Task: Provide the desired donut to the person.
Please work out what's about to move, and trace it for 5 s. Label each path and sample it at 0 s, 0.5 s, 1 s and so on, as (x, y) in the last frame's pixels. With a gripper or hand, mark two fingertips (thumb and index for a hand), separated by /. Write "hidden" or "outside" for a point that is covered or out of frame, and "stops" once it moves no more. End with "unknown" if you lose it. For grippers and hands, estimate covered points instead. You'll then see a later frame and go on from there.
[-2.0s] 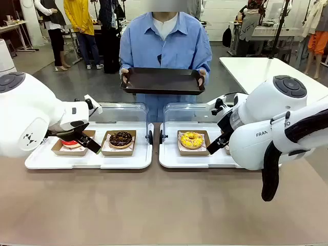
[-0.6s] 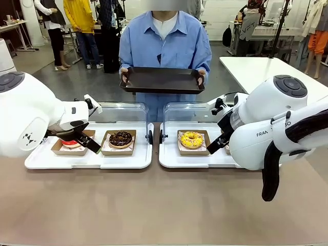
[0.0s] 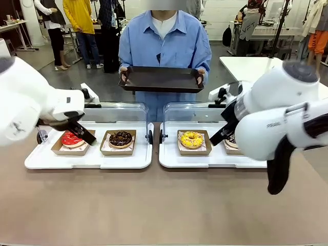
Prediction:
hand on the right: (198, 71)/(199, 83) (198, 71)/(198, 82) (198, 71)/(199, 82) (198, 71)/(199, 83) (198, 71)/(199, 83) (197, 70)/(198, 81) (197, 69)/(197, 81) (197, 69)/(197, 80) (196, 68)/(197, 80) (198, 66)/(200, 76) (205, 61)/(207, 65)
robot's left gripper: (93, 142)/(76, 129) (62, 104)/(42, 88) (60, 97)/(39, 82) (61, 100)/(47, 90) (23, 84)/(31, 80) (6, 85)/(18, 78) outside/(14, 78) (1, 81)/(16, 74) stops
robot's right gripper: (231, 130)/(213, 142) (263, 85)/(240, 101) (274, 70)/(247, 88) (275, 87)/(257, 91) (296, 66)/(299, 55) (304, 70)/(313, 66) (311, 76)/(322, 74) (318, 82)/outside stops

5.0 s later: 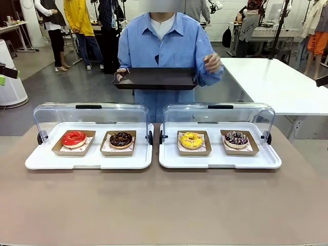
hand on the right: (205, 61)/(207, 65) (234, 73)/(237, 79) (249, 79)/(253, 90) (242, 76)/(248, 91) (239, 75)/(246, 90) (239, 74)/(245, 89) (239, 74)/(245, 88) (239, 73)/(244, 88) stops
robot's right gripper: (318, 83)/outside (318, 83)/outside (318, 83)/outside (318, 83)/outside (318, 83)/outside (316, 86)/outside (280, 98)/(295, 112) (261, 129)/(272, 146) (261, 131)/(272, 148) (261, 131)/(272, 148) (256, 131)/(265, 148)

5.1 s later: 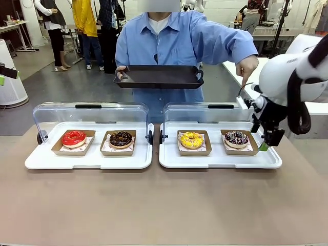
robot's right gripper: (253, 134)/(261, 150) (245, 137)/(253, 153) (247, 142)/(257, 158) (249, 145)/(259, 162) (249, 146)/(258, 163) (250, 149)/(258, 165) (250, 146)/(258, 162) (250, 148)/(257, 163) (249, 149)/(256, 163) (249, 155)/(253, 164) (250, 159)/(250, 160)

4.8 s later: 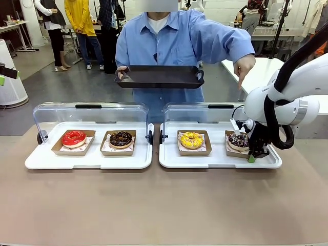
sprinkled chocolate donut in paper box: (241, 144) (238, 146) (237, 144) (246, 134) (251, 124) (242, 110) (233, 97) (227, 86) stops
black serving tray: (159, 77) (159, 77) (160, 77) (160, 79) (160, 80) (160, 80) (161, 80) (161, 82) (160, 88) (160, 90) (160, 91)
hand on the left: (127, 68)/(122, 78) (127, 68)/(123, 77) (128, 68)/(123, 78) (127, 69)/(123, 80) (126, 70)/(122, 81) (126, 71)/(122, 81) (125, 71)/(121, 82) (124, 73)/(120, 83) (119, 77)/(115, 89) (119, 79)/(115, 91) (119, 80)/(115, 93)
hand on the right: (236, 74)/(239, 90) (236, 75)/(239, 89) (234, 77)/(236, 88) (216, 74)/(218, 86) (202, 72)/(203, 84) (201, 72)/(203, 84) (200, 72)/(202, 83) (199, 72)/(203, 84) (201, 77)/(206, 91) (202, 78)/(207, 92) (203, 79)/(208, 94)
robot's right gripper: (250, 159)/(250, 160) (250, 159)/(250, 159) (250, 155)/(250, 155) (263, 151)/(263, 151) (277, 128)/(278, 128) (265, 94)/(265, 94) (240, 91)/(241, 91) (244, 92)/(244, 93) stops

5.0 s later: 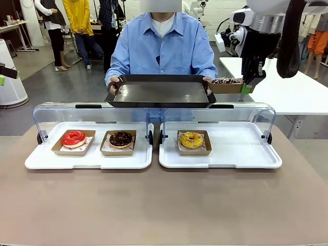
sprinkled chocolate donut in paper box: (227, 86) (203, 78) (188, 80) (187, 83) (188, 86) stops
robot's right gripper: (244, 92)/(244, 92) (220, 83)/(220, 84) (197, 87)/(197, 87) (196, 92)/(196, 92) (197, 86)/(199, 96) (197, 85)/(200, 96) (197, 84)/(201, 96) (203, 84)/(209, 95) (244, 89)/(257, 103) (252, 100)/(264, 116) (252, 100)/(264, 115)

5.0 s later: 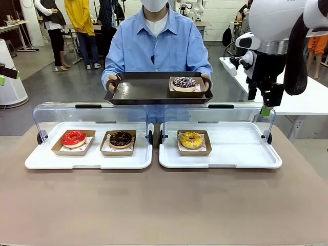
sprinkled chocolate donut in paper box: (187, 87) (189, 85) (187, 79) (188, 81) (190, 82) (189, 81) (188, 81) (188, 81) stops
black serving tray: (159, 88) (161, 86) (162, 80) (165, 82) (168, 83) stops
hand on the left: (117, 78)/(113, 90) (120, 75)/(116, 86) (123, 70)/(119, 79) (129, 74)/(126, 83) (131, 75)/(129, 86) (131, 74)/(129, 84) (131, 74)/(129, 84) (132, 73)/(129, 83) (125, 68)/(125, 80) (121, 71)/(121, 85) (121, 80)/(119, 96)
robot's right gripper: (252, 100)/(264, 115) (252, 100)/(264, 115) (252, 100)/(264, 115) (257, 96)/(274, 105) (280, 80)/(294, 90) (293, 85)/(301, 96) (299, 83)/(308, 93) stops

